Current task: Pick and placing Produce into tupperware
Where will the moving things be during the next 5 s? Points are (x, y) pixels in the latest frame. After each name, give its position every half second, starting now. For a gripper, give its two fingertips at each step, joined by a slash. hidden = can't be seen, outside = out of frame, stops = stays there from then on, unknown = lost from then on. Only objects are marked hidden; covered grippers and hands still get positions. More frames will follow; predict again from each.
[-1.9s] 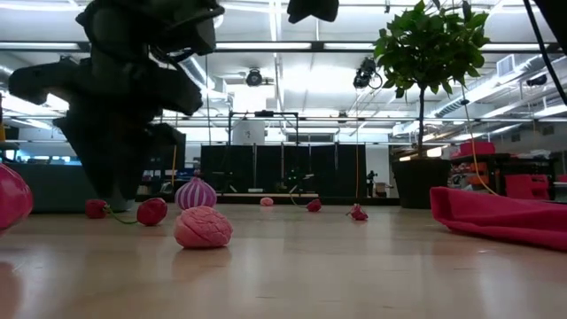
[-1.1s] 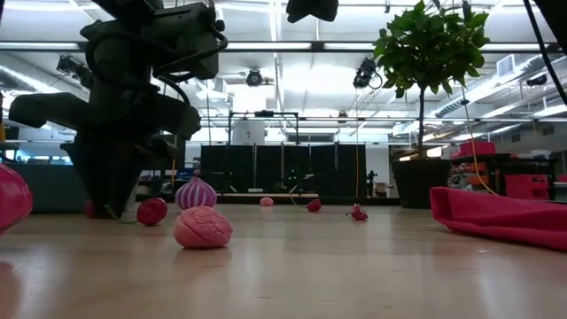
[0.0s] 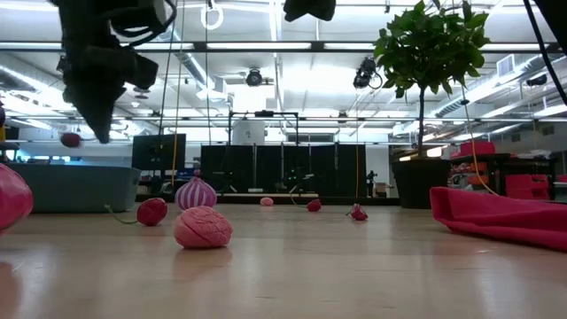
robot's left gripper: (107, 142)/(107, 142) (77, 180)/(78, 180) (64, 181)/(70, 180) (120, 109)/(128, 100) (71, 10)/outside outside outside outside outside outside outside

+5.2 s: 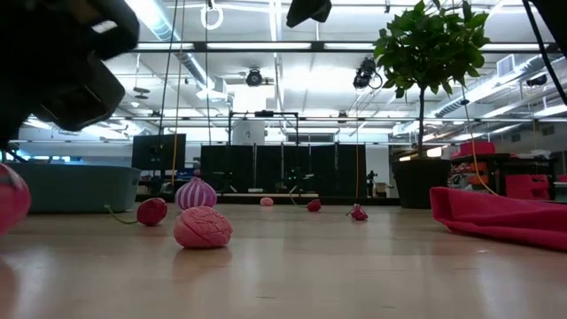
large pink dragon fruit: (4, 199) (11, 203) (19, 206) (32, 177) (43, 137) (54, 95) (81, 136) hidden hidden hidden hidden
robot's left gripper: outside outside outside outside outside/(8, 128) (40, 106)/(64, 106) (66, 152)/(87, 152) (54, 182)/(73, 182) (118, 136)/(133, 130) (156, 95)/(167, 83) (157, 93)/(168, 81)
robot's right gripper: (288, 19)/(287, 25) (285, 19)/(285, 25) (285, 19)/(285, 25) (285, 19)/(285, 25) (285, 19)/(285, 25) (284, 18)/(284, 24) (283, 18)/(284, 24) (281, 16)/(281, 23) (278, 15)/(280, 22) outside/(310, 7) (340, 67)/(354, 78)

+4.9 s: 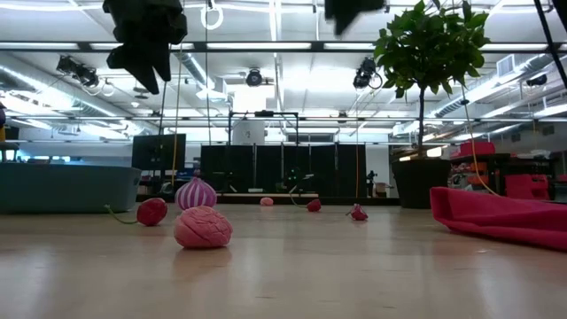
red radish with stem: (358, 213) (358, 213) (358, 213) (358, 213) (362, 213) (366, 213) (354, 191) (313, 133) (271, 75) (219, 54) (154, 86)
robot's left gripper: (157, 93)/(168, 81) (158, 93)/(168, 82) (162, 92)/(172, 80) (162, 92)/(172, 80) (172, 88)/(182, 76) (172, 88)/(182, 76) (173, 87)/(182, 77) (188, 26)/(195, 12) outside outside outside
robot's right gripper: (331, 24)/(339, 39) (355, 172)/(378, 174) (319, 191)/(341, 196) (338, 205)/(361, 208) (349, 221)/(371, 223) (352, 221)/(367, 222) (359, 222)/(360, 222) (293, 142)/(293, 142) (264, 49)/(264, 49) (210, 30)/(210, 30) (140, 68)/(140, 68)

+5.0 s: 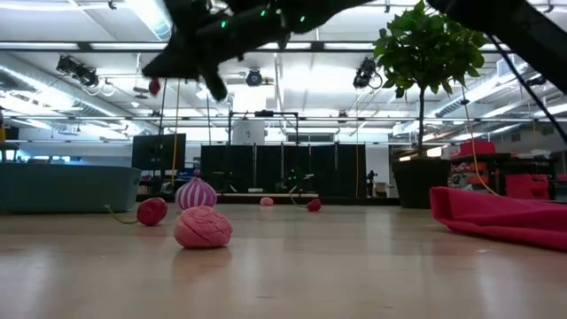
red radish with stem: (154, 86) (145, 111) (135, 137) (126, 162) hidden hidden hidden hidden hidden hidden hidden
robot's left gripper: outside outside outside outside outside outside (203, 24)/(212, 15) (230, 97)/(239, 93) (255, 172)/(265, 170) (260, 177)/(275, 174) (257, 189)/(273, 184)
robot's right gripper: (140, 68)/(140, 68) (118, 101)/(119, 101) (107, 126)/(107, 126) (112, 139)/(113, 140) (108, 138)/(113, 141) (125, 91)/(130, 100) (206, 38)/(209, 46) (299, 71)/(303, 77) (320, 60)/(324, 66) (322, 56)/(325, 63) (317, 55)/(321, 62)

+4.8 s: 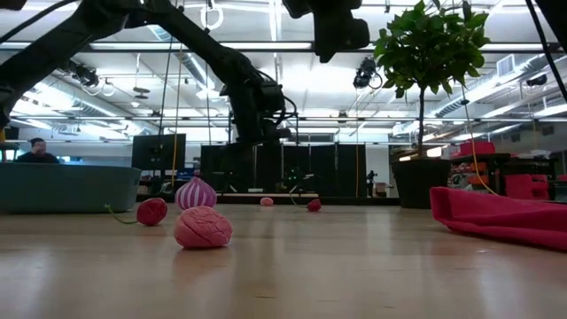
pink lychee: (267, 202) (267, 202) (267, 202) (267, 201) (257, 194) (211, 179) (157, 162) (103, 144) hidden hidden hidden
robot's left gripper: (254, 178)/(272, 175) (252, 203)/(269, 199) (258, 202)/(274, 198) (261, 202)/(271, 199) (258, 199)/(260, 199) (220, 139)/(221, 138) (155, 103)/(156, 103) (99, 144)/(101, 144) (89, 183)/(94, 182) (101, 181)/(118, 177) (140, 153)/(154, 145)
robot's right gripper: (320, 55)/(324, 63) (317, 55)/(320, 62) (315, 54)/(318, 62) (310, 53)/(313, 60) (310, 53)/(313, 60) (305, 51)/(308, 59) (306, 50)/(308, 58) (298, 46)/(300, 54) (287, 42)/(289, 50) (283, 40)/(285, 48) (290, 68)/(294, 78)

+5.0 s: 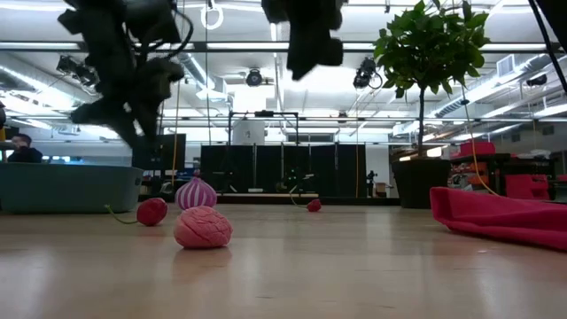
purple striped onion: (196, 196) (196, 196) (196, 196) (198, 196) (210, 197) (215, 197) (219, 197) (221, 192) (203, 170) (186, 147) (175, 134)
robot's left gripper: (140, 153)/(154, 145) (171, 126)/(185, 114) (195, 158)/(216, 144) (183, 188)/(206, 178) (191, 202)/(215, 192) (200, 198)/(222, 189) (208, 193)/(220, 191) (221, 196)/(231, 194) (216, 204)/(229, 201) (217, 170)/(229, 165) (123, 136)/(122, 133)
robot's right gripper: (290, 68)/(294, 78) (311, 159)/(318, 162) (325, 182)/(334, 185) (317, 179)/(326, 184) (310, 177)/(319, 182) (306, 175)/(316, 181) stops

